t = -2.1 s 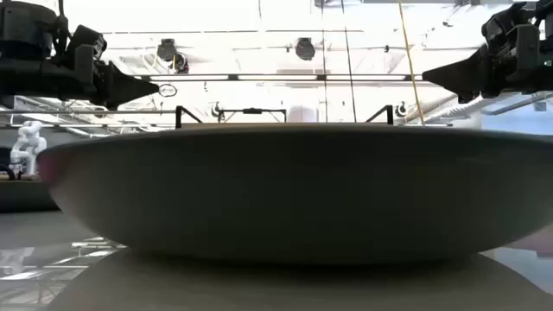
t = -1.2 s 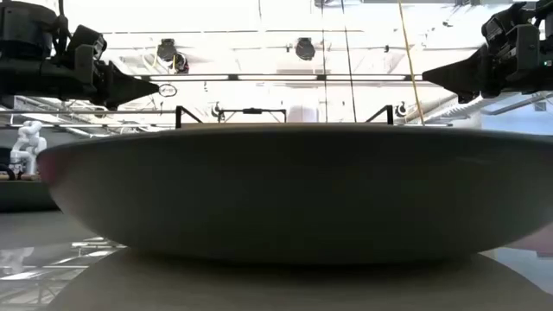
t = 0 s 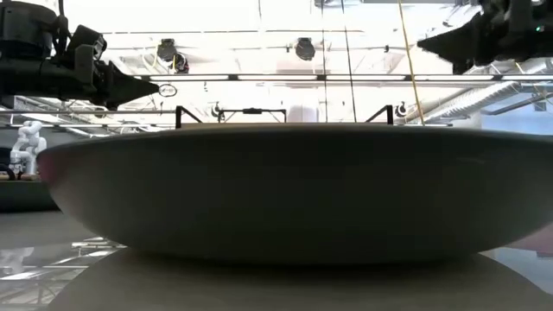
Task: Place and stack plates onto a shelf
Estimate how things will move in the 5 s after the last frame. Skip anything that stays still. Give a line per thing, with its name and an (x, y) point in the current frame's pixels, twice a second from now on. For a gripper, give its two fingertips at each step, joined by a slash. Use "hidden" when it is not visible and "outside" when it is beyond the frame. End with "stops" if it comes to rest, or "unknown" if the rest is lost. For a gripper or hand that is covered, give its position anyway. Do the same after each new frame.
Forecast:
purple plate: hidden hidden hidden hidden hidden hidden hidden (408, 117) (391, 116) (368, 116) (346, 116)
robot's right gripper: (417, 47)/(417, 47) (407, 75)/(407, 75) (425, 112)/(426, 112) (431, 157)/(436, 152) (432, 186)/(437, 181) (430, 197)/(435, 192) (426, 190)/(427, 190) (401, 124)/(401, 124) (363, 40)/(363, 40) (324, 91)/(324, 91) (320, 110)/(321, 109)

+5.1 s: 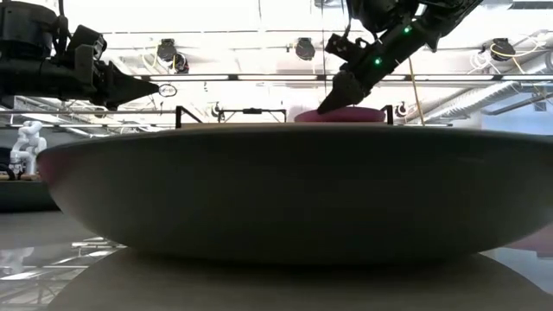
robot's left gripper: (160, 89)/(160, 89) (160, 89)/(160, 89) (160, 89)/(160, 89) (160, 89)/(160, 89) (160, 86)/(160, 86) (160, 61)/(160, 61) (163, 92)/(163, 92) (167, 98)/(167, 98) (151, 127)/(154, 128) (148, 145)/(150, 146) (142, 163)/(144, 165)
robot's right gripper: (320, 110)/(321, 109) (302, 79)/(304, 79) (349, 51)/(347, 54) (396, 32)/(393, 38) (400, 24)/(397, 30) (400, 24)/(397, 31) (400, 24)/(397, 31) (400, 28)/(397, 34) stops

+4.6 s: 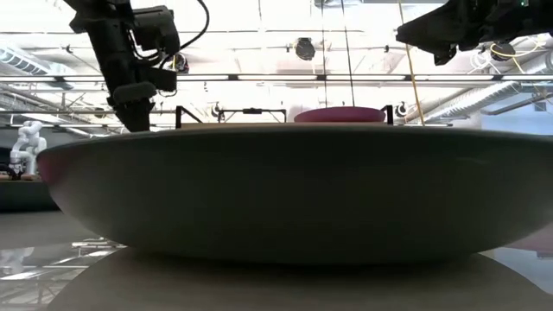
peach plate: hidden hidden hidden hidden hidden (196, 54) (297, 48) (346, 85) (336, 98) (334, 102) (331, 107)
robot's left gripper: (147, 147)/(148, 148) (140, 168)/(142, 171) (132, 187)/(133, 191) (119, 194)/(120, 195) (119, 136)/(120, 136) (211, 21)/(211, 21) (313, 46)/(313, 46) (337, 86)/(337, 87) (327, 101)/(327, 101) (322, 106)/(321, 106) (315, 78)/(315, 79)
robot's right gripper: (400, 31)/(397, 37) (400, 32)/(397, 38) (401, 34)/(398, 40) (401, 34)/(398, 40) (401, 34)/(398, 40) (399, 13)/(396, 20) outside outside outside stops

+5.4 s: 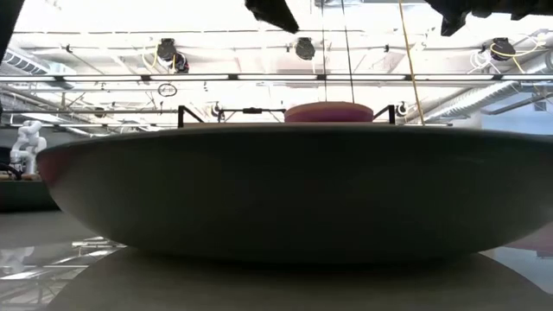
robot's left gripper: (293, 29)/(293, 27) (258, 13)/(259, 8) (243, 30)/(244, 23) (243, 30)/(244, 23) (243, 30)/(244, 24) (243, 30)/(244, 24) (243, 33)/(244, 26) stops
robot's right gripper: outside (420, 31)/(414, 38) (454, 125)/(451, 131) (461, 176)/(460, 180) (462, 197)/(463, 199) (472, 186)/(472, 186) (463, 163)/(463, 163) (453, 76)/(453, 76) (452, 11)/(452, 11) (471, 22)/(470, 23) (531, 133)/(488, 154)

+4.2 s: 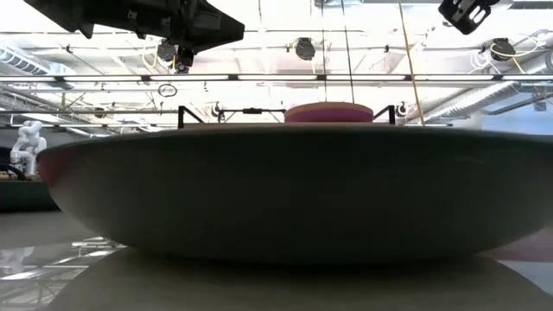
purple plate with label: hidden hidden hidden hidden hidden (439, 104) (395, 50) (352, 6) (340, 51) (333, 86) (329, 106)
robot's right gripper: outside (501, 46)/(487, 57) (530, 175)/(485, 187) (494, 208)/(481, 209) (489, 131)/(489, 132) (463, 50)/(463, 50) (442, 16)/(442, 16) outside (343, 35)/(343, 35) (331, 88)/(331, 88) (332, 71)/(333, 72)

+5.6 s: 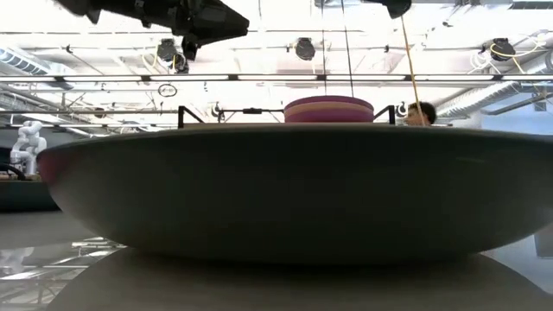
dark green plate: (57, 196) (57, 196) (57, 196) (57, 196) (58, 195) (59, 194) (76, 180) (156, 111) (236, 41) (294, 21) (321, 73)
robot's left gripper: (247, 31)/(248, 24) (216, 58)/(216, 53) (132, 114)/(130, 112) (107, 163)/(110, 164) (95, 183)/(100, 185) (92, 193)/(96, 196) (105, 185)/(105, 185) (183, 45)/(183, 45) outside (290, 3)/(290, 3) (308, 77)/(308, 77)
robot's right gripper: outside outside outside outside/(382, 0) outside/(382, 1) outside/(382, 3) outside/(382, 3) outside/(383, 4) outside outside outside

